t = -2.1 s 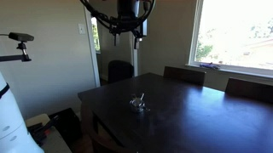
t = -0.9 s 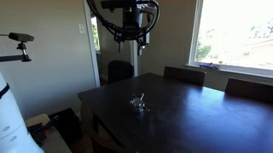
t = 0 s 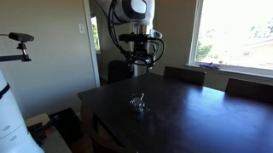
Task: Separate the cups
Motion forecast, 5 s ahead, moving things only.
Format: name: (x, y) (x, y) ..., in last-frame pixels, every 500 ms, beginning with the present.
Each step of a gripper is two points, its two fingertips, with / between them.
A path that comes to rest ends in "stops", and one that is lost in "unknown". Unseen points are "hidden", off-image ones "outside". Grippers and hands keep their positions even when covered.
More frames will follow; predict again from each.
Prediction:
gripper: (147, 74)/(132, 72) (147, 76)/(133, 73) (146, 85)/(132, 82) (149, 95)/(133, 94) (147, 103)/(132, 103) (145, 107)/(129, 107) (144, 109)/(129, 109) (144, 109)/(132, 109) (139, 110)/(134, 110) (137, 107)/(133, 107) (137, 100)/(133, 100)

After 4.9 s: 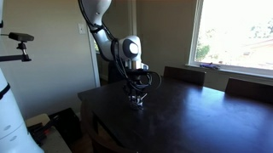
gripper: (137, 102)/(133, 102) (140, 92)/(135, 92) (142, 88)/(135, 87) (146, 93)/(130, 93) (145, 100)/(130, 101) (143, 104)/(129, 105) (141, 106)/(128, 107) (138, 108)/(131, 109) (137, 108)/(133, 109) (142, 106)/(135, 107) (151, 102)/(136, 103)

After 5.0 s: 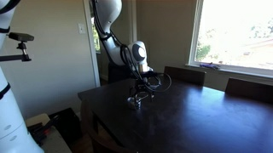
medium metal measuring cup: (135, 101) (135, 101) (135, 101) (135, 101) (135, 101) (136, 102) (137, 101) (137, 96) (137, 91) (141, 89) (146, 97)
small metal measuring cup: (134, 102) (134, 102) (134, 102) (134, 102) (134, 102) (136, 102) (137, 101) (137, 97) (137, 92) (141, 90) (146, 98)
smallest metal measuring cup: (134, 99) (134, 99) (134, 99) (134, 99) (135, 100) (135, 100) (135, 99) (135, 95) (136, 90) (139, 88) (144, 96)
gripper: (151, 102)/(136, 103) (150, 92)/(137, 91) (149, 94)/(138, 91) (149, 96)/(139, 93) (148, 99)/(141, 96) (145, 100)/(142, 98) (145, 99)/(142, 98) (141, 95)/(138, 93) (141, 88)/(138, 87) (149, 85)/(146, 84) (155, 91)/(152, 89)

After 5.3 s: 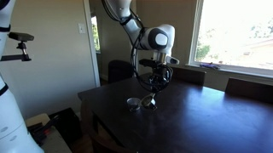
medium metal measuring cup: (149, 101) (151, 113) (151, 114) (153, 113) (153, 114) (153, 114) (154, 114) (155, 115) stops
small metal measuring cup: (148, 103) (145, 114) (144, 114) (144, 114) (140, 116) (138, 118) stops
smallest metal measuring cup: (147, 101) (146, 112) (146, 113) (146, 113) (143, 114) (142, 116) stops
gripper: (157, 96)/(153, 94) (155, 108)/(153, 107) (158, 108)/(156, 107) (156, 105)/(155, 104) (152, 106)/(150, 105) (155, 107)/(153, 107) (157, 108)/(156, 108) (157, 109)/(152, 106) (163, 105)/(152, 100) (173, 93)/(159, 91) (171, 89)/(157, 88)

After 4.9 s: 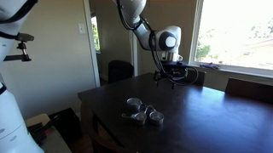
gripper: (173, 89)/(158, 88) (162, 93)/(148, 91) (151, 98)/(135, 97) (142, 100)/(126, 100) (136, 105)/(121, 104) (136, 108)/(121, 107) (136, 109)/(122, 109) (138, 110)/(124, 109) (139, 109)/(125, 109) (138, 105)/(125, 106) (140, 101)/(127, 103)

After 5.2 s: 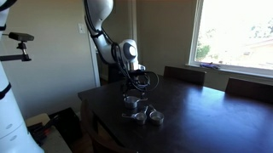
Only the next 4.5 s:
gripper: (142, 99)/(127, 100) (141, 100)/(127, 97) (144, 103)/(130, 100) (145, 107)/(132, 103) (145, 107)/(132, 104) (145, 111)/(132, 108) (147, 113)/(134, 110) (145, 114)/(137, 112) (144, 113)/(139, 112) (143, 113)/(138, 112)

